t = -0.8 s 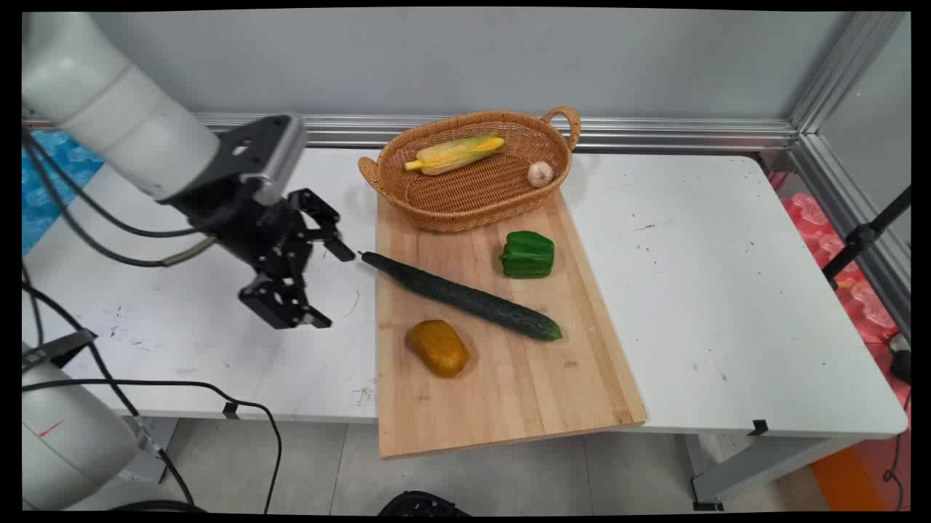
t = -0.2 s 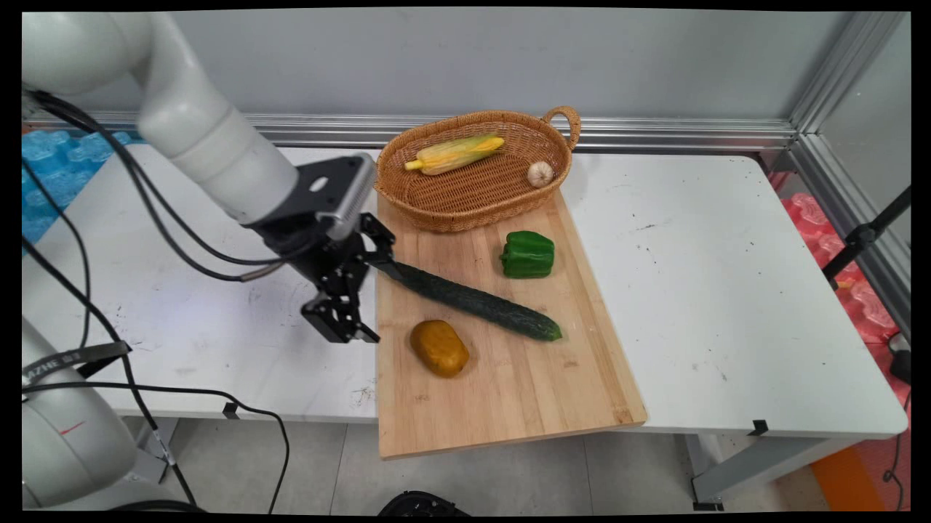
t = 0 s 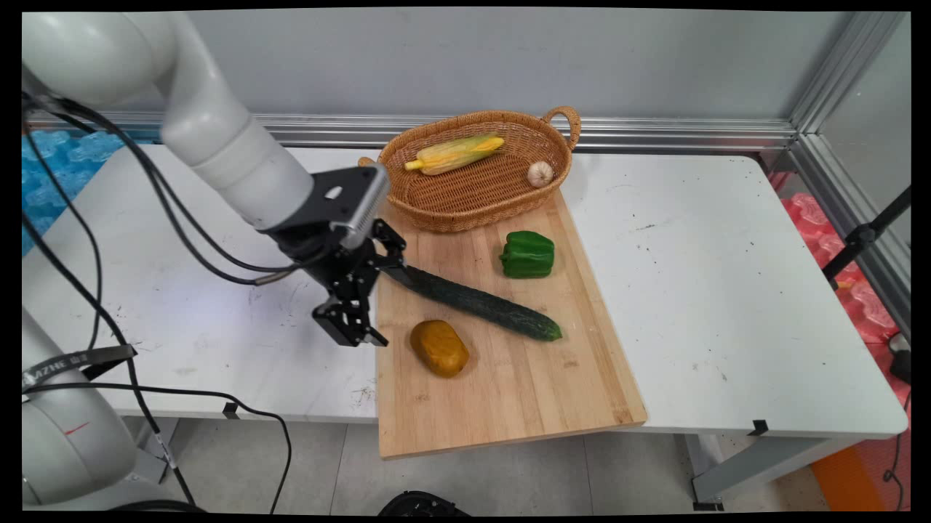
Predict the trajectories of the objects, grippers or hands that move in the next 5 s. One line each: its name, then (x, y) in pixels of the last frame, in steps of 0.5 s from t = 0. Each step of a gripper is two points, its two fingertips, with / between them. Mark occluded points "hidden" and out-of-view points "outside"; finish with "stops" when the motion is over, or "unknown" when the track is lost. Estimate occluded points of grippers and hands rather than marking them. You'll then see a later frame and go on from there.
yellow-brown potato: (438, 347) (438, 347) (439, 347) (440, 345) (432, 334) (420, 300) (398, 247) (385, 190) (402, 169) (427, 156) (452, 144)
black robot gripper: (386, 344)/(406, 276) (405, 355)/(431, 294) (423, 364)/(451, 313) (431, 365)/(451, 327) (422, 355)/(441, 316) (413, 323)/(426, 282) (395, 272)/(402, 232) (389, 211)/(387, 176) (410, 187)/(404, 155) (437, 172)/(429, 144) (464, 157)/(454, 132)

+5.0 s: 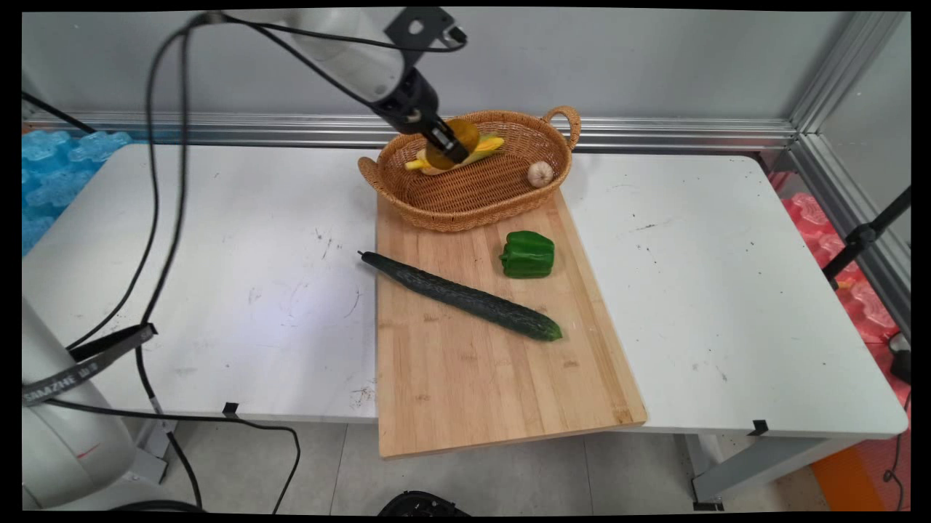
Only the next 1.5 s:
yellow-brown potato: (452, 144) (471, 153) (489, 161) (495, 170)
black robot gripper: (464, 157)/(454, 132) (481, 165)/(471, 142) (499, 173)/(489, 151) (507, 184)/(496, 158)

